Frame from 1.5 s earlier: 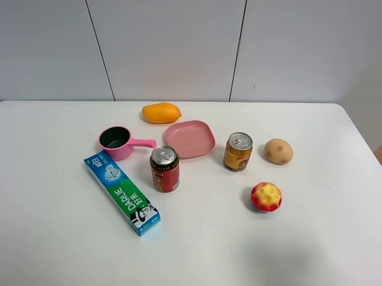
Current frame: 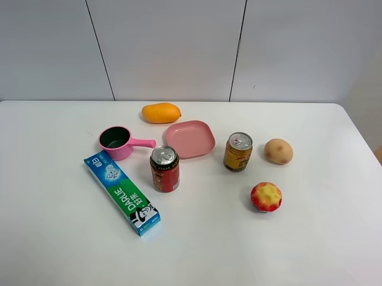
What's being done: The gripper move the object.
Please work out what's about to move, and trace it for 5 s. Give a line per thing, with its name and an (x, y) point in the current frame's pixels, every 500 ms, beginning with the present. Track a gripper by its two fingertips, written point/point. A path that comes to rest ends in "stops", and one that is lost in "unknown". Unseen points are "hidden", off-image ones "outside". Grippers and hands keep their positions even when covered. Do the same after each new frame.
tan potato: (279, 151) (279, 151) (279, 151) (279, 151) (279, 151) (279, 149) (281, 142) (258, 56) (196, 85) (196, 120) (191, 135)
black robot gripper: outside outside (301, 137)/(307, 114) (274, 144)/(277, 126) (276, 159)/(273, 141) (269, 155)/(270, 139) (267, 148)/(276, 135) (244, 66)/(253, 52) (180, 91)/(190, 79) (180, 123)/(190, 113) (176, 139)/(184, 127)

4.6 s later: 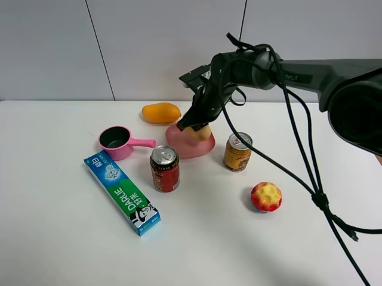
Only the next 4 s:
tan potato: (196, 127) (191, 135) stops
black robot gripper: (180, 129)/(190, 120) (177, 140)/(182, 127) (182, 111)/(180, 92) outside outside outside outside outside outside

